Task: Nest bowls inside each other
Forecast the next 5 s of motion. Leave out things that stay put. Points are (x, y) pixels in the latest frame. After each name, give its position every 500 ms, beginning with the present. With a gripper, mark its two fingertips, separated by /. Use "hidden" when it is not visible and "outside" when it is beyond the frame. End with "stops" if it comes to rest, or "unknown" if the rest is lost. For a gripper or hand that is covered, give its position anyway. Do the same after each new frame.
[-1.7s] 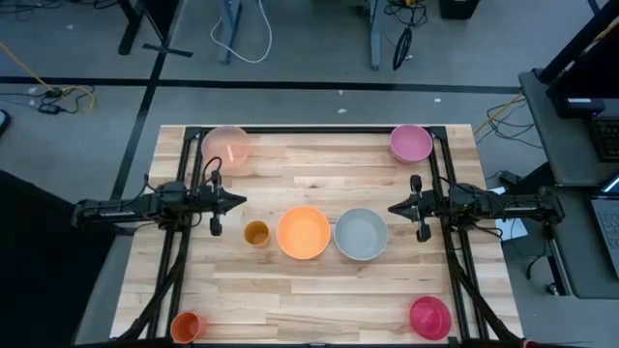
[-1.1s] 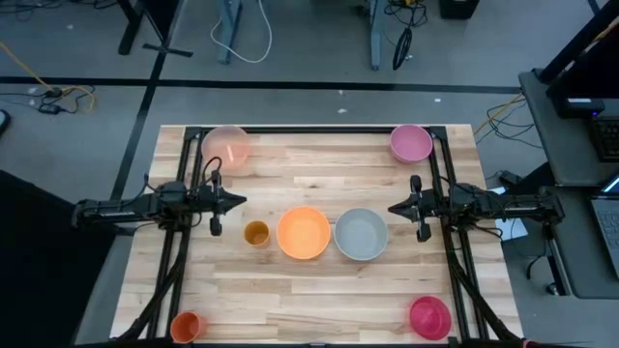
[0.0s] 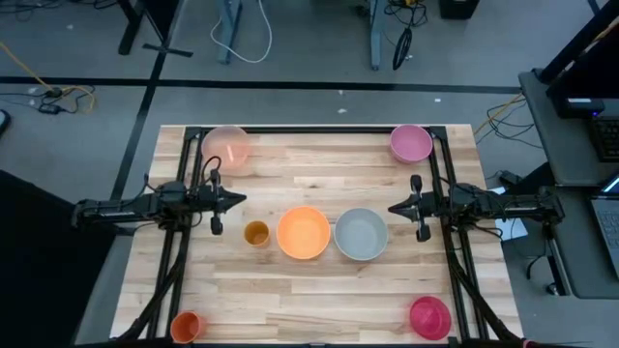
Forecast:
robot's left gripper: (247, 199)/(247, 199) (245, 193)/(245, 193) (245, 192)/(245, 192) (244, 183)/(244, 183) (250, 171)/(250, 171) stops
robot's right gripper: (388, 209)/(388, 209) (389, 195)/(389, 195) (394, 183)/(394, 183) (386, 173)/(386, 173) (354, 172)/(354, 172) (335, 159)/(335, 159) (321, 165)/(321, 165) (323, 197)/(323, 197) (317, 214)/(317, 208) stops

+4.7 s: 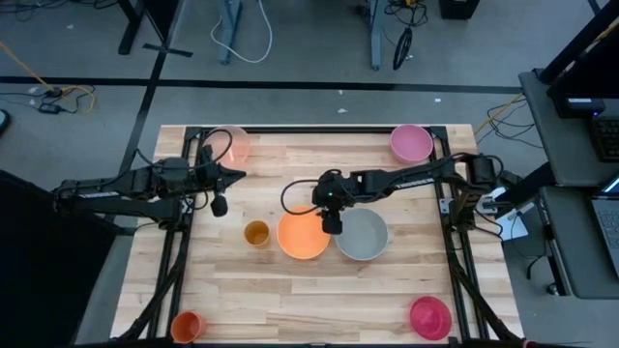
orange bowl: (304, 232) (305, 232) (306, 230) (309, 228) (317, 221) (323, 217) (322, 222) (324, 222) (329, 217) (334, 213) (351, 220)
translucent pale pink bowl: (226, 148) (226, 148) (226, 148) (226, 148) (226, 148) (226, 148) (226, 148) (227, 148) (229, 150) (232, 151) (249, 156)
robot's left gripper: (246, 174)/(246, 174) (246, 174)/(246, 174) (246, 173)/(246, 173) (244, 168)/(244, 168) (238, 162)/(238, 162) (230, 147)/(235, 152) (226, 148)/(238, 158) (230, 155)/(239, 165) (236, 161)/(243, 168) (242, 166)/(242, 166) (257, 173)/(257, 173)
robot's right gripper: (316, 214)/(317, 205) (313, 212)/(314, 204) (312, 208)/(312, 207) (302, 203)/(302, 203) (314, 188)/(314, 188) (316, 188)/(316, 188) (315, 193)/(315, 193) (315, 193)/(315, 193) (316, 193)/(316, 193) (321, 188)/(321, 188) (339, 185)/(339, 185)

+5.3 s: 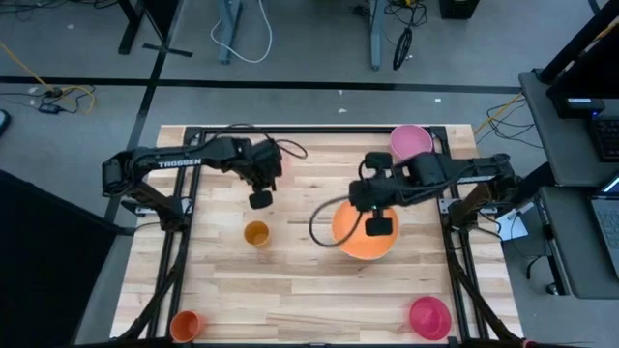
orange bowl: (366, 228) (370, 229) (368, 230) (367, 231) (367, 231) (362, 228) (340, 224) (318, 219) (310, 225) stops
translucent pale pink bowl: (264, 160) (288, 184) (303, 213) (306, 223) (307, 226) (307, 229) (307, 231) (307, 233) (307, 233) (307, 233) hidden
robot's left gripper: (269, 185)/(269, 185) (285, 210)/(285, 210) (295, 233)/(295, 233) (301, 249)/(301, 249) (303, 251)/(303, 254) (298, 248)/(296, 255) (283, 217)/(283, 223) (272, 204)/(272, 209) stops
robot's right gripper: (360, 195)/(360, 195) (366, 197)/(366, 197) (365, 198)/(365, 198) (363, 198)/(363, 198) (363, 199)/(363, 199) (362, 195)/(362, 195) (339, 182)/(339, 182) (310, 190)/(310, 190) (304, 199)/(304, 199) (300, 202)/(300, 201) (301, 206)/(300, 199)

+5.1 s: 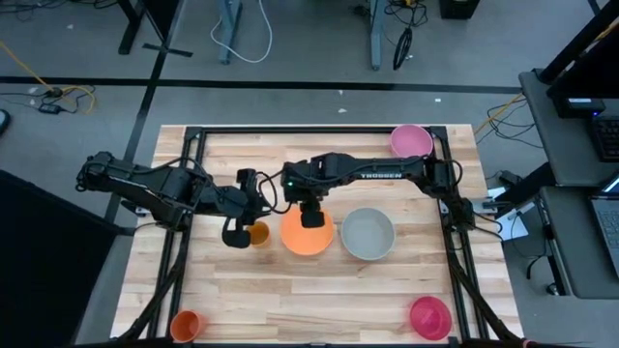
grey bowl: (368, 234) (368, 234) (368, 234) (368, 234) (368, 234) (368, 234) (367, 229) (363, 224) (353, 219) (321, 211) (308, 208)
robot's left gripper: (270, 207)/(270, 212) (292, 215)/(291, 220) (322, 232)/(320, 237) (340, 234)/(331, 248) (351, 242)/(341, 254) (354, 240)/(344, 251) (355, 245)/(353, 247) (356, 244)/(356, 244) (335, 246)/(334, 246) (307, 236)/(307, 236) (294, 234)/(294, 234)
robot's right gripper: (302, 207)/(302, 200) (340, 201)/(340, 191) (366, 220)/(365, 208) (368, 226)/(368, 214) (362, 231)/(362, 219) (360, 232)/(360, 220) (360, 232)/(360, 220) (363, 212)/(365, 201) (365, 156)/(370, 147) (390, 128)/(396, 121) (398, 155)/(403, 150)

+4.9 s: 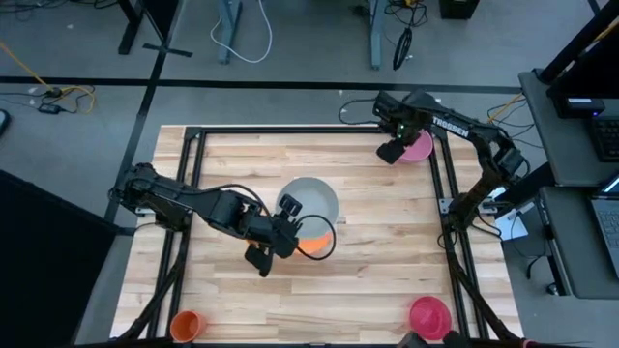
grey bowl: (308, 208) (308, 207) (307, 208) (307, 205) (306, 212) (309, 217) (306, 225) stops
light purple bowl: (411, 143) (411, 143) (411, 143) (410, 143) (403, 145) (388, 153) (382, 164) (363, 177) (335, 195) (318, 210) (308, 222)
robot's left gripper: (294, 234)/(294, 234) (294, 234)/(294, 234) (294, 235)/(294, 235) (298, 231)/(298, 231) (295, 234)/(295, 234) (300, 242)/(300, 242) (299, 249)/(297, 252) (296, 242)/(293, 250) (278, 206)/(276, 215) (271, 198)/(269, 208) (269, 198)/(267, 208)
robot's right gripper: (398, 152)/(404, 147) (398, 154)/(403, 149) (395, 154)/(401, 149) (394, 157)/(398, 153) (388, 159)/(388, 159) (374, 171)/(374, 171) (370, 183)/(370, 183) (354, 198)/(354, 198) (329, 218)/(329, 218) (311, 233)/(311, 233) (307, 240)/(307, 238)

